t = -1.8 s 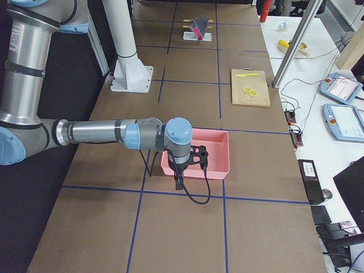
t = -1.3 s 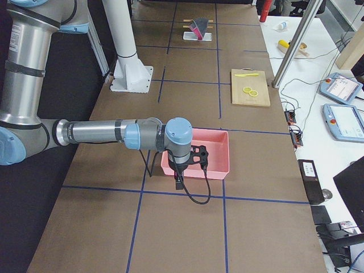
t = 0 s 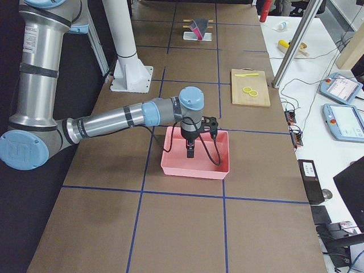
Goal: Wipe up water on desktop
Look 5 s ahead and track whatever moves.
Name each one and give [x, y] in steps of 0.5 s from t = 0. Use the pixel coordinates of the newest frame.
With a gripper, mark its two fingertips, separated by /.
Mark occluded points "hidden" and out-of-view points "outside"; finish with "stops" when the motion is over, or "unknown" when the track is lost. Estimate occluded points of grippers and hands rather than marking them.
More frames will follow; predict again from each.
grey and pink cloth: [199, 28] [199, 28] [199, 28] [199, 28] [200, 27] [200, 27] [202, 29] [204, 31] [206, 33] [206, 41] [204, 47]
robot's left gripper: outside/[207, 2] [207, 9]/[206, 13] [205, 14]/[204, 18] [204, 16]/[203, 20] [204, 19]/[204, 20] [204, 18]/[204, 18] [204, 15]/[204, 15] [209, 13]/[209, 13] [207, 23]/[207, 23] [204, 30]/[204, 30] [203, 38]/[203, 38]
robot's right gripper: [190, 137]/[191, 154] [190, 136]/[191, 153] [190, 137]/[191, 154] [190, 138]/[190, 154] [190, 138]/[190, 155] [190, 138]/[190, 154] [191, 135]/[192, 152] [195, 122]/[201, 137] [200, 98]/[210, 109] [198, 76]/[210, 84] [193, 56]/[205, 62]

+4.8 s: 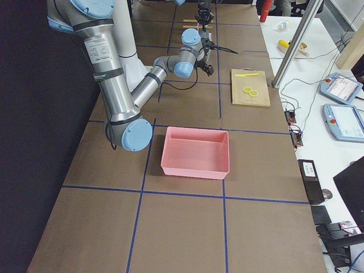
grey and pink cloth: [205, 44] [203, 49] [202, 54] [200, 59] [197, 62] [193, 65] [192, 71] [193, 80] [194, 86] [195, 93] [194, 101]
robot's left gripper: [204, 34]/[204, 34] [202, 42]/[202, 42] [201, 45]/[201, 45] [199, 46]/[199, 46] [198, 46]/[199, 46] [198, 46]/[199, 46] [193, 42]/[200, 43] [195, 36]/[199, 39] [201, 21]/[199, 27] [206, 2]/[203, 8] outside
robot's right gripper: [196, 65]/[208, 71] [191, 52]/[203, 56] [189, 50]/[201, 54] [189, 51]/[200, 55] [193, 53]/[195, 54] [194, 54]/[194, 54] [193, 58]/[193, 59] [192, 69]/[192, 69] [193, 79]/[193, 79] [195, 84]/[195, 84] [193, 90]/[193, 91]

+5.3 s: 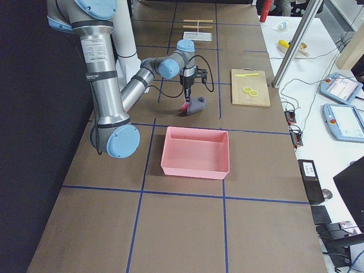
grey and pink cloth: [194, 106] [193, 109] [192, 96] [191, 85] [190, 89] [190, 95] [192, 106] [203, 111] [207, 118] [203, 128] [198, 137]
robot's right gripper: [189, 100]/[189, 100] [186, 103]/[186, 103] [188, 84]/[188, 84] [188, 70]/[188, 70] [188, 83]/[188, 83] [186, 99]/[186, 99] [190, 106]/[190, 106] [200, 104]/[200, 104] [206, 96]/[206, 96] [203, 108]/[203, 108] [196, 120]/[196, 121]

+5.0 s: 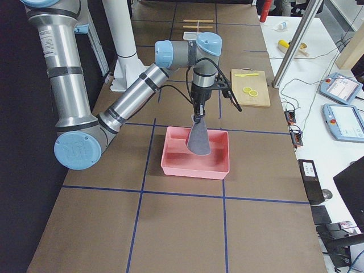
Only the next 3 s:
grey and pink cloth: [198, 138] [195, 149] [193, 157] stops
robot's right gripper: [196, 121]/[196, 121] [196, 121]/[196, 122] [195, 115]/[197, 126] [191, 126]/[194, 142] [180, 155]/[182, 173] [175, 169]/[176, 187] [176, 169]/[177, 187]

